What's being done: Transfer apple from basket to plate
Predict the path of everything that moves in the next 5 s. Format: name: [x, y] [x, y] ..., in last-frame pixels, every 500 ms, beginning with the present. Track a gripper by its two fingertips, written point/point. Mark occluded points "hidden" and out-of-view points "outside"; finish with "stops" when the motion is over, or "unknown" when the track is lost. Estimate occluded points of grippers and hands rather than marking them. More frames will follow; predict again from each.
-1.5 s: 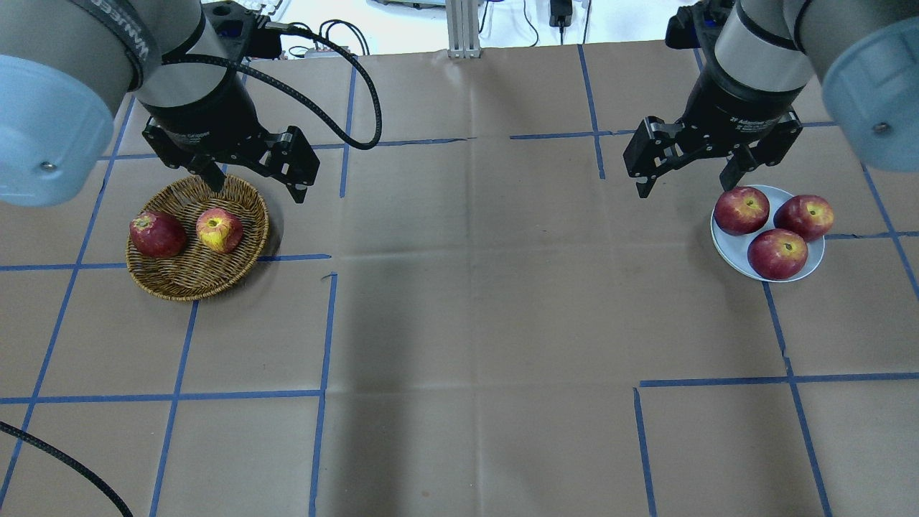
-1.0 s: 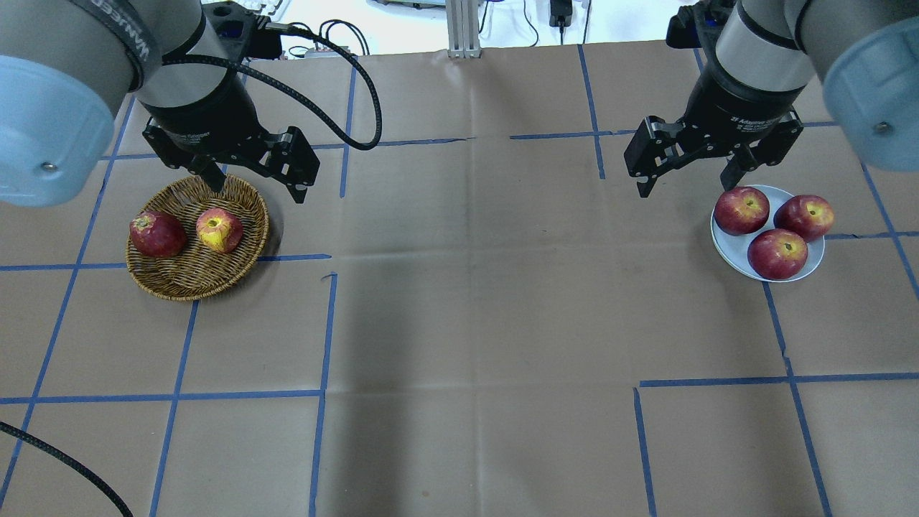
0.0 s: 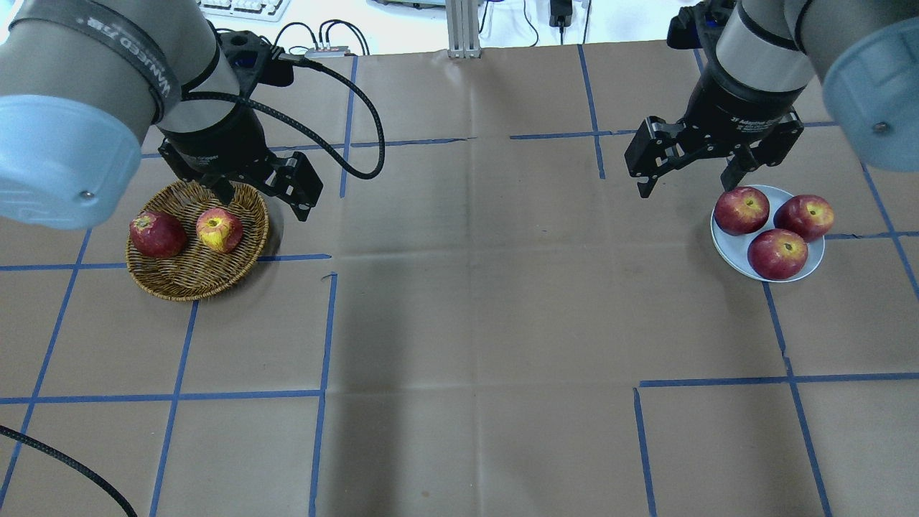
red-yellow apple: [218, 230] [218, 230] [218, 230] [218, 230] [218, 230] [218, 230] [218, 230] [218, 232] [225, 226] [258, 213] [345, 211]
robot's left gripper: [232, 200]/[302, 214] [229, 219]/[287, 238] [204, 228]/[256, 248] [202, 225]/[249, 244] [193, 205]/[238, 224] [195, 215]/[238, 232] [201, 223]/[242, 240] [206, 227]/[242, 241] [210, 221]/[234, 231] [243, 209]/[269, 217] [342, 207]/[371, 212]

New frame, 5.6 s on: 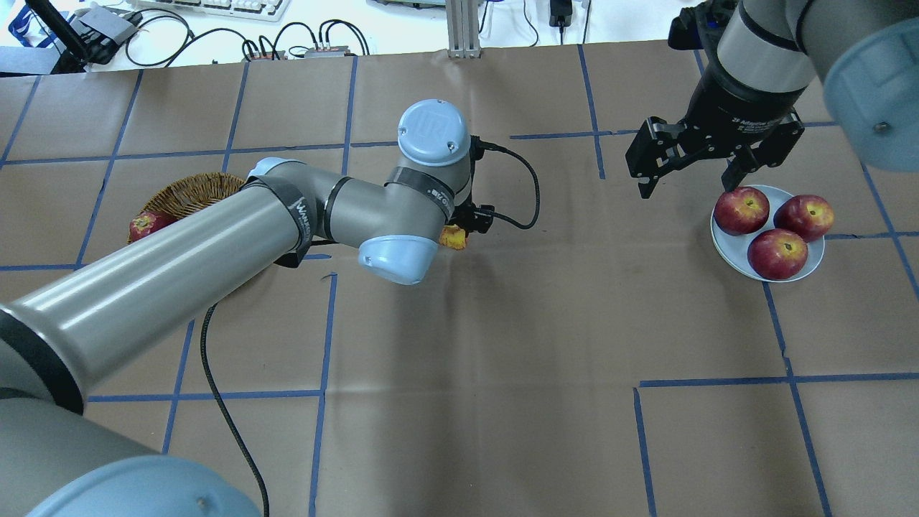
red-yellow apple: [451, 230] [470, 236] [472, 236] [472, 236] [472, 236] [472, 236] [472, 236] [472, 236] [472, 236] [474, 233] [476, 228]
robot's left gripper: [435, 227]/[463, 231] [453, 236]/[481, 240] [450, 237]/[486, 242] [442, 222]/[493, 228] [388, 197]/[446, 204] [266, 193]/[334, 203] [217, 204]/[292, 215] [224, 214]/[297, 224] stops
robot's right gripper: [646, 191]/[723, 186] [646, 191]/[723, 186] [646, 191]/[723, 186] [646, 191]/[723, 186] [646, 191]/[722, 186] [643, 191]/[720, 185] [596, 174]/[669, 171] [501, 185]/[565, 184] [460, 203]/[517, 204] [451, 222]/[503, 222] [454, 235]/[500, 235]

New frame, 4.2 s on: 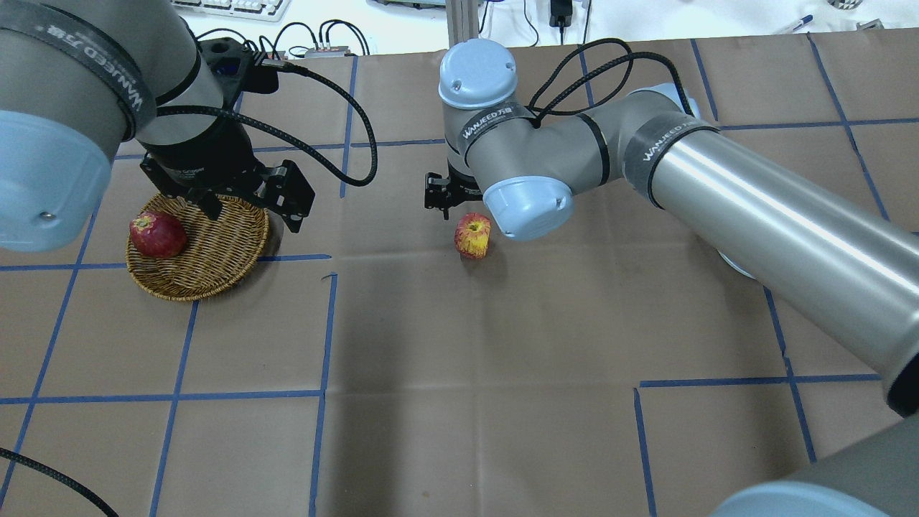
red-yellow apple: [472, 236] [475, 230] [478, 225] [492, 213] [609, 187] [743, 183] [803, 202] [800, 206] [796, 209] stops
robot's right gripper: [452, 212]/[506, 212] [452, 231]/[502, 230] [456, 234]/[496, 234] [474, 212]/[503, 212] [583, 186]/[615, 183] [721, 181]/[753, 174] [780, 205]/[809, 197] [776, 213]/[803, 204] [775, 212]/[805, 203] [774, 202]/[825, 186] [736, 185]/[795, 170]

